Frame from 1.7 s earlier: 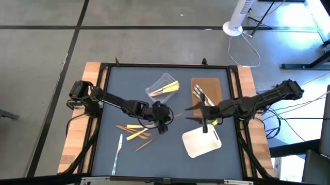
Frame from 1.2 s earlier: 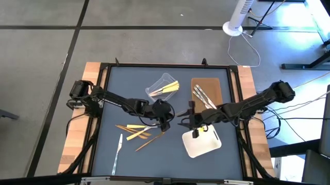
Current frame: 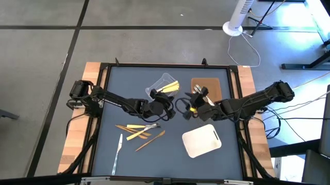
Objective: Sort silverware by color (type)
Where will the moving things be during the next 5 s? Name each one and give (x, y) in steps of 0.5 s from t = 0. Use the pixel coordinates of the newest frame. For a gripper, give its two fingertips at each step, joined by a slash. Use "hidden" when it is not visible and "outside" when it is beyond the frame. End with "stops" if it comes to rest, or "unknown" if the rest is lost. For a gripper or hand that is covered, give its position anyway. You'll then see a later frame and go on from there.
wooden knife: (176, 102) (176, 99) (177, 98) (177, 98) (178, 98) (180, 99) (190, 102) (198, 120) (205, 132) (209, 137) hidden
white cutting board: (202, 141) (202, 141) (202, 141) (202, 141) (202, 141) (202, 141) (202, 141) (202, 141) (202, 141) (204, 141) (211, 140)
robot's left gripper: (173, 97)/(174, 97) (175, 96)/(175, 96) (176, 98)/(176, 98) (176, 98)/(176, 98) (176, 98)/(177, 98) (178, 99)/(179, 100) stops
robot's right gripper: (181, 99)/(185, 93) (177, 95)/(181, 91) (175, 97)/(178, 92) (174, 97)/(177, 93) (175, 95)/(176, 95) (177, 96)/(177, 95) (190, 96)/(190, 95) (198, 112)/(198, 112) (204, 125)/(204, 125) (205, 134)/(205, 134) (205, 136)/(205, 136)

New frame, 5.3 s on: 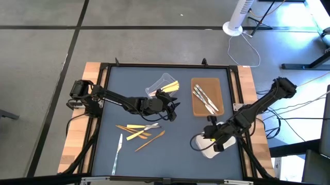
robot's left gripper: (178, 99)/(180, 102) (178, 99)/(180, 102) (177, 99)/(180, 102) (178, 100)/(180, 103) (174, 116)/(175, 120) (161, 123)/(161, 127) (147, 123)/(148, 127) (139, 122)/(140, 126) (137, 126)/(137, 129) stops
robot's right gripper: (204, 138)/(204, 137) (202, 140)/(202, 139) (199, 141)/(199, 137) (193, 139)/(192, 133) (190, 134)/(189, 128) (187, 127)/(187, 121) stops

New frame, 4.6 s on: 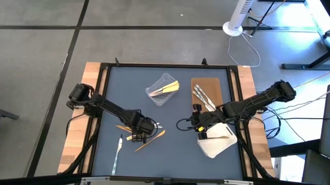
yellow-handled knife: (144, 126) (144, 126) (144, 126) (145, 126) (147, 123) (155, 115) (165, 109) (176, 107) (184, 100) (188, 97) (189, 97)
robot's left gripper: (139, 126)/(139, 130) (139, 125)/(139, 129) (138, 125)/(139, 129) (139, 126)/(139, 128) (140, 125)/(140, 127) (152, 116)/(152, 118) (161, 110)/(162, 111) (176, 108)/(177, 109) (187, 99)/(187, 101) (188, 95)/(189, 97) (189, 95)/(190, 97)
robot's right gripper: (187, 127)/(187, 121) (187, 127)/(187, 121) (188, 127)/(187, 122) (188, 127)/(187, 122) (187, 127)/(187, 121) (187, 126)/(187, 120) (194, 119)/(194, 113) (198, 111)/(198, 105) (198, 109)/(199, 104) (191, 107)/(193, 101) (185, 104)/(188, 98)

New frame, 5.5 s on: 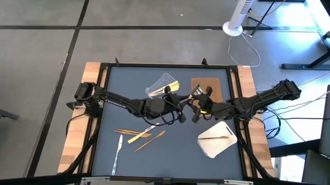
yellow-handled knife: (189, 97) (189, 97) (190, 97) (191, 96) (193, 92) (196, 79) (192, 78) (183, 79) (180, 79) (178, 79) (176, 79)
robot's left gripper: (190, 97)/(191, 98) (190, 97)/(191, 99) (190, 97)/(191, 99) (187, 95)/(189, 100) (172, 100)/(175, 105) (156, 99)/(159, 104) stops
robot's right gripper: (185, 101)/(188, 95) (186, 100)/(187, 97) (186, 98)/(187, 97) (187, 98)/(187, 97) (187, 93)/(187, 92) (196, 78)/(196, 77) (200, 76)/(200, 76) (190, 73)/(190, 72) (185, 73)/(185, 73) stops

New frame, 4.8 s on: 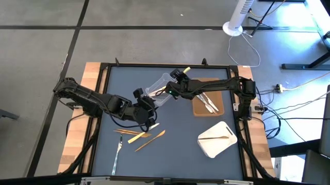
yellow-handled knife: (177, 79) (176, 80) (174, 81) (173, 81) (173, 82) (170, 90) stops
robot's left gripper: (156, 101)/(158, 106) (156, 101)/(158, 106) (156, 101)/(158, 106) (156, 102)/(158, 107) (156, 102)/(158, 107) (156, 102)/(158, 107) (156, 103)/(158, 108) (156, 104)/(158, 109) (157, 114)/(158, 119) (152, 123)/(153, 128) (133, 132)/(137, 136)
robot's right gripper: (183, 73)/(183, 73) (182, 74)/(182, 74) (180, 75)/(180, 74) (180, 74)/(180, 74) (178, 75)/(178, 75) (179, 77)/(176, 74) (181, 74)/(178, 71) (185, 71)/(183, 67) (198, 71)/(197, 66) (206, 73)/(207, 69) (206, 80)/(208, 75)

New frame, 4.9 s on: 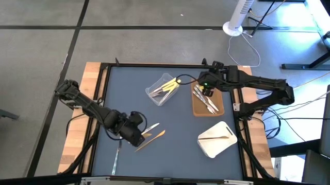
silver knife: (118, 154) (118, 154) (118, 154) (118, 154) (118, 154) (118, 154) (120, 155) (122, 154) (120, 152) (124, 141) (131, 129)
robot's left gripper: (137, 129)/(140, 133) (125, 142)/(129, 145) (114, 156)/(118, 159) (115, 162)/(119, 165) (113, 164)/(118, 166) (114, 164)/(118, 166) (115, 164)/(117, 165) (116, 164)/(117, 164) (116, 161)/(117, 162) (116, 153)/(117, 153) (127, 135)/(128, 135)
robot's right gripper: (206, 78)/(207, 73) (202, 89)/(203, 85) (199, 92)/(200, 87) (199, 92)/(200, 87) (198, 93)/(200, 88) (198, 93)/(200, 88) (198, 93)/(200, 88) (198, 93)/(200, 88) (198, 93)/(200, 88) (198, 93)/(200, 88) (193, 100)/(194, 96)

